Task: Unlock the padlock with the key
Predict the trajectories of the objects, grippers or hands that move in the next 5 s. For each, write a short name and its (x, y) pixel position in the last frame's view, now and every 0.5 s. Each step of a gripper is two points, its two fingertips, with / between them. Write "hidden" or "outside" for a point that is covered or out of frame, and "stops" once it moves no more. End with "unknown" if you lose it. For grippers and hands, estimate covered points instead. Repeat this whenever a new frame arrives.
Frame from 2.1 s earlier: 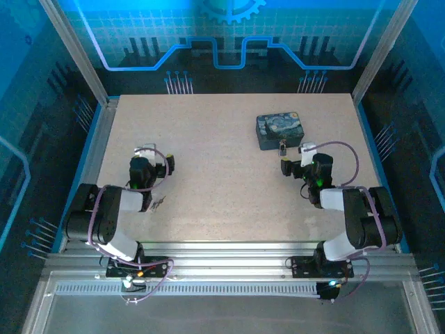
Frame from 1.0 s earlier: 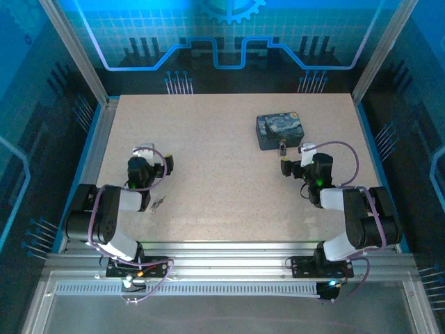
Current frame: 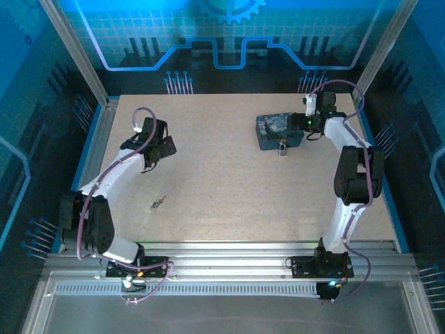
blue patterned tin box: (280, 131) (258, 138) (234, 147) (224, 152) stops
small metal padlock: (282, 149) (266, 156) (246, 165) (236, 170) stops
robot's left gripper: (143, 154)/(166, 146) (138, 155)/(162, 146) (140, 166)/(163, 156) (151, 182)/(166, 176) (151, 200)/(163, 195) (152, 205)/(162, 200) (158, 200)/(162, 199) (170, 190)/(172, 190) (156, 193)/(162, 190) (157, 193)/(163, 190) (155, 199)/(161, 196)
robot's right gripper: (290, 124)/(309, 124) (277, 129)/(290, 129) (243, 141)/(254, 138) (240, 137)/(252, 136) (242, 147)/(254, 145) (239, 154)/(251, 152) (236, 157)/(248, 154) (234, 162)/(246, 159) (235, 166)/(247, 163) stops

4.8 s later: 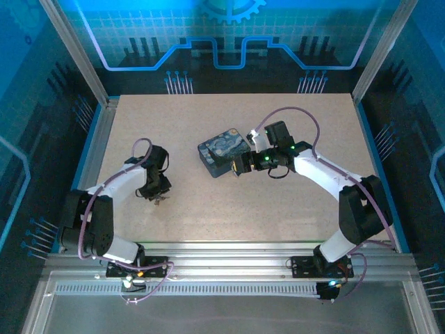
small keys on a ring: (160, 199) (161, 198) hidden hidden (264, 209) (264, 209) (264, 209) (264, 209) (263, 208) stops
robot's left gripper: (155, 195)/(162, 192) (157, 198)/(161, 196) (170, 195)/(170, 195) (243, 200)/(243, 200) (257, 200)/(262, 200) (224, 193)/(231, 191) (218, 192)/(225, 191) (206, 190)/(213, 188) (202, 189)/(210, 187) stops
robot's right gripper: (235, 166)/(247, 163) (235, 166)/(247, 164) (235, 167)/(248, 165) (268, 169)/(281, 172) (281, 179)/(289, 182) (264, 206)/(273, 207) (260, 207)/(269, 208) (254, 201)/(264, 198) (259, 206)/(267, 203) (263, 206)/(268, 205) (263, 204)/(264, 204)

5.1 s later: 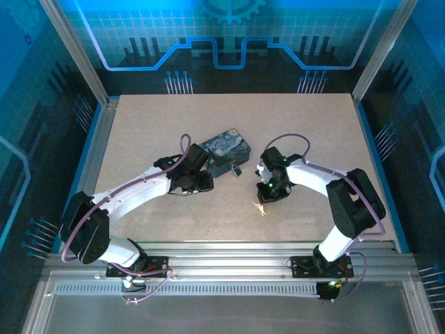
small keys on a ring: (260, 207) (255, 196) (252, 188) (247, 180) (242, 178) (240, 178) (239, 179) (238, 179) (237, 180) stops
robot's left gripper: (202, 187)/(209, 185) (230, 190)/(234, 189) (237, 194)/(243, 189) (237, 189)/(241, 178) (240, 185)/(242, 172) (238, 181)/(240, 171) (236, 178)/(237, 170) (235, 180)/(236, 172) stops
robot's right gripper: (262, 202)/(262, 202) (258, 191)/(258, 191) (255, 184)/(255, 184) (252, 175)/(252, 175) (245, 175)/(245, 175) (244, 175)/(244, 175) (244, 176)/(244, 176) (244, 176)/(244, 176) (243, 177)/(243, 177) stops

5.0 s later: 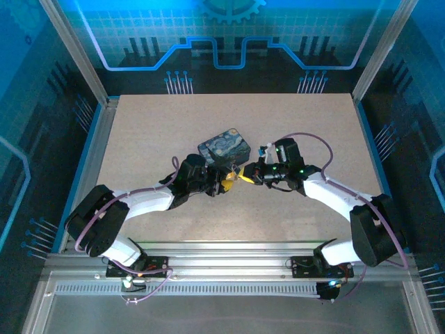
robot's left gripper: (232, 181)/(234, 175) (231, 180)/(231, 177) (227, 181)/(228, 177) (228, 178)/(231, 173) (236, 183)/(240, 180) (238, 182)/(242, 179) (240, 180)/(242, 178) (237, 177)/(237, 177) (235, 179)/(236, 179) (234, 177)/(235, 177) (236, 181)/(237, 181)
robot's right gripper: (240, 175)/(240, 175) (240, 176)/(240, 176) (240, 175)/(240, 175) (240, 171)/(240, 171) (242, 172)/(242, 172) (242, 172)/(242, 172) (242, 171)/(242, 172) (242, 171)/(244, 175) (250, 165)/(256, 171) (247, 170)/(252, 170) (248, 169)/(253, 170)

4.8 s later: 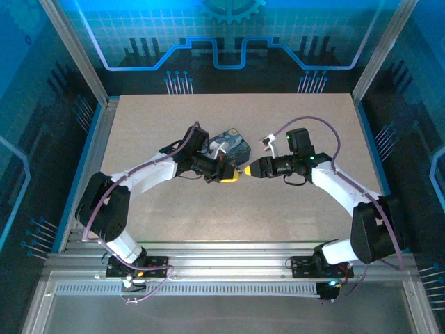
small keys on a ring: (238, 173) (237, 180) (236, 184) (232, 179) (233, 177) (235, 171) (237, 163) (235, 162) (233, 163) (233, 165) (233, 168)
robot's left gripper: (237, 178)/(237, 178) (235, 189)/(235, 189) (233, 190)/(233, 190) (229, 185)/(229, 185) (230, 184)/(230, 184) (234, 170)/(234, 170) (235, 166)/(235, 166) (233, 165)/(233, 165) stops
robot's right gripper: (246, 171)/(250, 170) (238, 176)/(243, 178) (234, 179)/(239, 180) (246, 181)/(249, 183) (243, 180)/(247, 179) (245, 177)/(248, 173) (242, 170)/(244, 163) (238, 165)/(240, 160) (236, 164)/(238, 159) (235, 163)/(236, 160) (236, 162)/(236, 162)

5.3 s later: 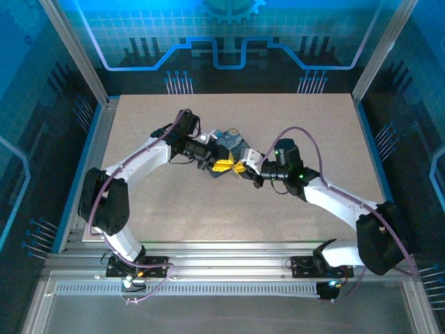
small keys on a ring: (234, 171) (227, 191) (227, 191) (227, 191) (228, 194) (230, 188) (228, 182) (224, 181) stops
robot's left gripper: (230, 166)/(233, 162) (220, 160)/(224, 155) (194, 172)/(201, 167) (186, 173)/(194, 168) (184, 171)/(192, 166) (188, 172)/(193, 168) (213, 173)/(216, 171) (219, 171)/(223, 170) (222, 174)/(225, 172) stops
robot's right gripper: (235, 168)/(235, 168) (236, 169)/(236, 168) (228, 192)/(233, 188) (223, 191)/(229, 186) (227, 190)/(229, 188) (232, 183)/(232, 183) (229, 178)/(229, 178) (228, 180)/(228, 180) (227, 179)/(227, 178) stops

